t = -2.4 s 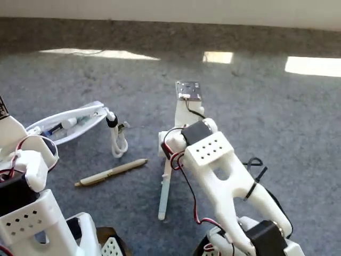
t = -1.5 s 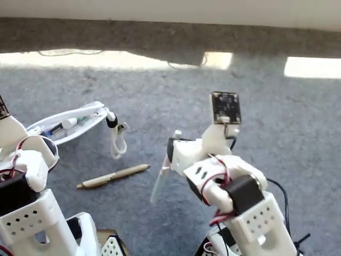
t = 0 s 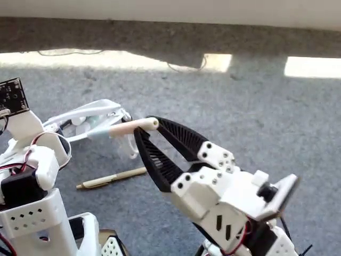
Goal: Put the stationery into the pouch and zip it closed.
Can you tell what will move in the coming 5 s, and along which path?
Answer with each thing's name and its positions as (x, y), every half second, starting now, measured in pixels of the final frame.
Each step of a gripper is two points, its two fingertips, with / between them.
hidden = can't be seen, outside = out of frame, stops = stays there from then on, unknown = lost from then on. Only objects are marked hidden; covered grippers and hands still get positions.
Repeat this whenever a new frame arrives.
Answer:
pastel pink and blue pen: (124, 129) (105, 120) (100, 123) (88, 124) (86, 125) (78, 125) (70, 124) stops
beige ballpoint pen: (113, 177) (113, 177) (113, 177) (113, 177) (113, 177) (113, 177) (113, 177) (113, 177) (113, 178) (111, 181) (104, 177)
translucent white zipper pouch: (82, 122) (82, 122) (82, 122) (81, 122) (79, 123) (72, 123) (65, 123) stops
white cable zipper pull: (129, 137) (130, 137) (130, 137) (130, 137) (129, 138) (123, 135) (116, 133) stops
left gripper: (58, 128)/(61, 131) (58, 128)/(61, 131) (58, 129)/(62, 132) (57, 129)/(61, 132) (54, 130)/(58, 133) (45, 133)/(49, 136) (36, 137)/(41, 140) stops
right gripper: (137, 129)/(150, 117) (111, 120)/(120, 110) (107, 122)/(118, 109) (112, 124)/(130, 106) (134, 123)/(153, 111) (137, 140)/(157, 127) (140, 158)/(160, 143) (138, 162)/(164, 159) (132, 171)/(155, 173) (129, 169)/(147, 178) (127, 163)/(144, 174)

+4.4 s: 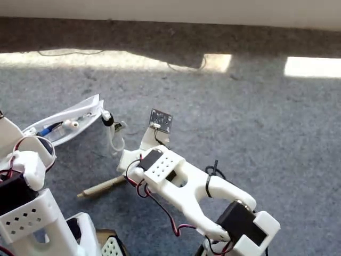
beige ballpoint pen: (112, 182) (103, 178) (104, 176) (105, 174) (106, 173) (106, 173) (106, 169) (106, 168) (105, 168) (105, 169) (104, 173)
right gripper: (129, 170)/(148, 179) (127, 163)/(144, 174) (127, 163)/(144, 174) (127, 163)/(144, 175) (124, 165)/(140, 177) (118, 167)/(133, 179) (125, 160)/(141, 171) (123, 157)/(138, 167) (122, 155)/(137, 165) (121, 155)/(135, 165) (120, 160)/(133, 170)

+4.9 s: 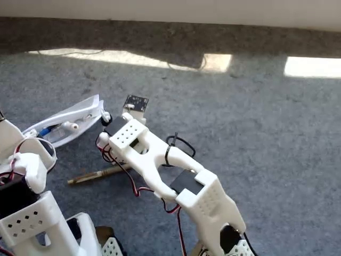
pastel pink and blue pen: (68, 125) (68, 125) (68, 125) (68, 125) (68, 125) (68, 125) (68, 125) (69, 126) (79, 126) (100, 127) (110, 129)
beige ballpoint pen: (104, 173) (104, 172) (104, 171) (104, 170) (106, 180) (121, 184) (136, 177) (164, 161) (178, 153) (177, 141) (163, 130)
translucent white zipper pouch: (63, 123) (63, 123) (63, 123) (63, 123) (63, 123) (63, 123) (63, 123) (65, 123) (78, 122) (99, 124) (108, 126)
white cable zipper pull: (109, 135) (109, 135) (104, 135) (104, 134) (110, 135) (111, 135) (113, 135) (114, 135) (124, 137) (148, 152) (157, 158)
left gripper: (35, 140)/(39, 142) (35, 140)/(39, 142) (35, 140)/(39, 142) (35, 140)/(39, 142) (35, 140)/(39, 142) (35, 140)/(39, 142) (35, 140)/(39, 142) (36, 139)/(40, 142) (49, 132)/(53, 135) (67, 127)/(71, 129) (73, 126)/(78, 128)
right gripper: (120, 160)/(133, 170) (119, 160)/(132, 170) (112, 163)/(126, 173) (114, 162)/(122, 169) (123, 158)/(129, 163) (133, 157)/(140, 161) (145, 148)/(152, 151) (167, 133)/(176, 134) (180, 125)/(188, 127) (183, 113)/(193, 112) (176, 108)/(186, 102)

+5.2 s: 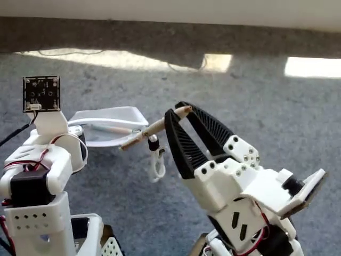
beige ballpoint pen: (156, 128) (135, 119) (108, 134) (104, 135) (107, 132) (108, 129) (108, 129) (108, 129) (108, 129) (108, 131) (112, 135)
white cable zipper pull: (156, 157) (154, 153) (156, 155) (155, 154) (153, 152) (151, 150) (151, 150) (151, 150) (149, 151) (143, 156) (142, 163)
left gripper: (74, 126)/(78, 129) (74, 126)/(78, 129) (74, 126)/(78, 129) (74, 127)/(78, 129) (74, 127)/(78, 129) (74, 127)/(78, 129) (74, 127)/(78, 129) (74, 127)/(78, 129) (74, 127)/(78, 129) (74, 127)/(78, 129) (79, 125)/(85, 128)
right gripper: (170, 110)/(180, 102) (140, 103)/(149, 97) (108, 136)/(113, 129) (116, 147)/(128, 136) (136, 150)/(155, 133) (150, 152)/(176, 131) (146, 150)/(171, 130) (142, 148)/(165, 129) (139, 142)/(157, 126) (140, 144)/(150, 135) (140, 154)/(149, 146)

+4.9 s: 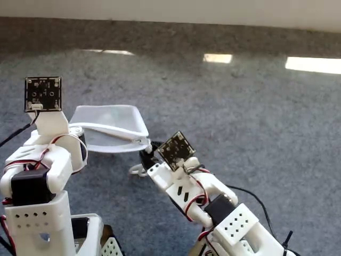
pastel pink and blue pen: (111, 133) (124, 133) (136, 133) (152, 132) (167, 131) (182, 130) hidden hidden hidden hidden hidden
beige ballpoint pen: (109, 135) (122, 137) (135, 139) (153, 137) (171, 134) (189, 132) hidden hidden hidden hidden hidden
translucent white zipper pouch: (109, 129) (124, 125) (138, 121) (156, 125) (173, 129) (191, 133) (197, 135) (204, 136) (209, 137) (207, 132) (204, 121)
white cable zipper pull: (143, 160) (140, 177) (137, 194) (149, 185) (161, 176) (173, 167) (184, 167) (196, 167) (205, 167) (211, 167) (219, 155)
left gripper: (74, 127)/(78, 129) (100, 119)/(111, 121) (127, 111)/(143, 114) (130, 120)/(148, 128) (134, 128)/(154, 143) (137, 136)/(159, 157) (153, 138)/(175, 161) (169, 141)/(190, 164) (178, 140)/(199, 166) (186, 148)/(191, 153) (182, 141)/(186, 145)
right gripper: (141, 150)/(150, 142) (135, 170)/(144, 160) (130, 191)/(139, 179) (144, 182)/(153, 171) (158, 174)/(168, 164) (172, 165)/(182, 156) (182, 164)/(193, 156) (192, 164)/(204, 156) (200, 163)/(213, 156) (201, 162)/(214, 155) (215, 127)/(227, 125)

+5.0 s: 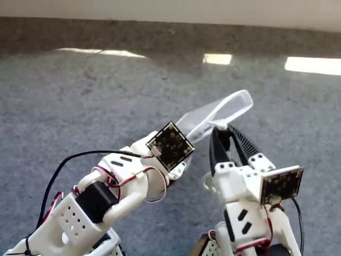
pastel pink and blue pen: hidden hidden hidden hidden hidden hidden (201, 132) (206, 142) (212, 152) stops
beige ballpoint pen: hidden hidden hidden hidden hidden hidden (202, 127) (210, 137) (217, 147) stops
translucent white zipper pouch: (204, 121) (201, 119) (198, 118) (197, 118) (194, 119) (197, 132) (202, 147) (211, 158) (220, 168) (222, 171) (222, 171)
white cable zipper pull: (219, 155) (227, 141) (233, 136) (239, 132) (245, 130) (256, 131) (269, 132) (284, 158) (300, 184) (303, 189) (303, 189)
left gripper: (182, 141)/(186, 145) (176, 138)/(182, 141) (171, 137)/(177, 140) (170, 137)/(176, 141) (163, 135)/(169, 138) (133, 128)/(138, 129) (99, 119)/(102, 119) (94, 120)/(109, 119) (90, 120)/(116, 119) (89, 120)/(98, 119) (92, 123)/(96, 122)
right gripper: (215, 127)/(227, 125) (221, 112)/(234, 110) (227, 106)/(239, 105) (236, 103)/(248, 102) (241, 101)/(254, 101) (253, 101)/(266, 102) (267, 101)/(280, 103) (260, 102)/(284, 104) (254, 103)/(288, 105) (239, 103)/(250, 104) (221, 118)/(225, 119)

